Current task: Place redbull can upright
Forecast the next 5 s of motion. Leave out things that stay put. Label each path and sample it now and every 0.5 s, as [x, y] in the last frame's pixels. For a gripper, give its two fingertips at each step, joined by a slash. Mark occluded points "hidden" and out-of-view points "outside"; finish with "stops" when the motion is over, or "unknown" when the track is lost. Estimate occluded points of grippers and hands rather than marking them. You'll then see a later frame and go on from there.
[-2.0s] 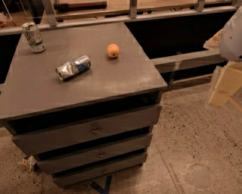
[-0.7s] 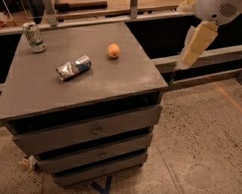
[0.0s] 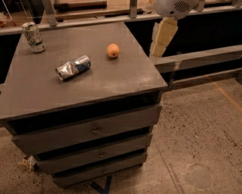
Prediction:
robot gripper with yellow fingers: [154, 61]/[143, 9] [148, 63]/[135, 14] [141, 65]/[124, 20] [128, 67]/[110, 25] [119, 69]/[102, 29] [116, 70]/[99, 31] [113, 70]/[95, 33] [110, 72]/[91, 36] [103, 73]/[83, 38] [90, 74]/[69, 41] [78, 76]/[56, 44]

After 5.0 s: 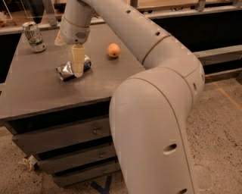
robot gripper with yellow fingers: [78, 76]/[56, 44] [72, 81]/[48, 50] [72, 85]/[47, 55] [74, 86]/[48, 57] [76, 85]/[48, 57] [78, 84]/[49, 57] [81, 84]/[51, 57] [78, 82]/[57, 66] [73, 78]/[62, 70] [72, 75]/[63, 69] [75, 75]/[67, 67]

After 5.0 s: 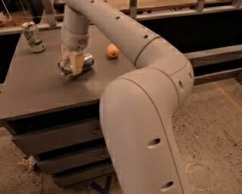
silver and blue Red Bull can: [76, 64] [81, 56] [87, 48] [86, 50] [82, 56] [78, 57] [76, 57] [77, 58] [78, 59] [80, 59] [79, 57]
robot gripper with yellow fingers: [75, 75]/[67, 67] [79, 66]/[72, 55] [82, 58]/[76, 42] [80, 58]/[77, 43] [74, 64]/[73, 47] [69, 64]/[70, 48] [67, 61]/[70, 47] [67, 61]/[72, 47] [68, 61]/[74, 48] [70, 60]/[77, 47] [70, 58]/[77, 46]

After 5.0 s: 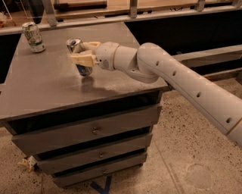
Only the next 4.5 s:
silver and blue Red Bull can: [79, 57] [79, 59] stops
robot gripper with yellow fingers: [70, 58]/[77, 46] [70, 60]/[77, 48] [70, 61]/[78, 49] [70, 62]/[78, 50] [70, 62]/[79, 50] [71, 61]/[80, 49] [68, 67]/[90, 44] [72, 73]/[97, 42] [81, 75]/[102, 41] [90, 76]/[112, 41]

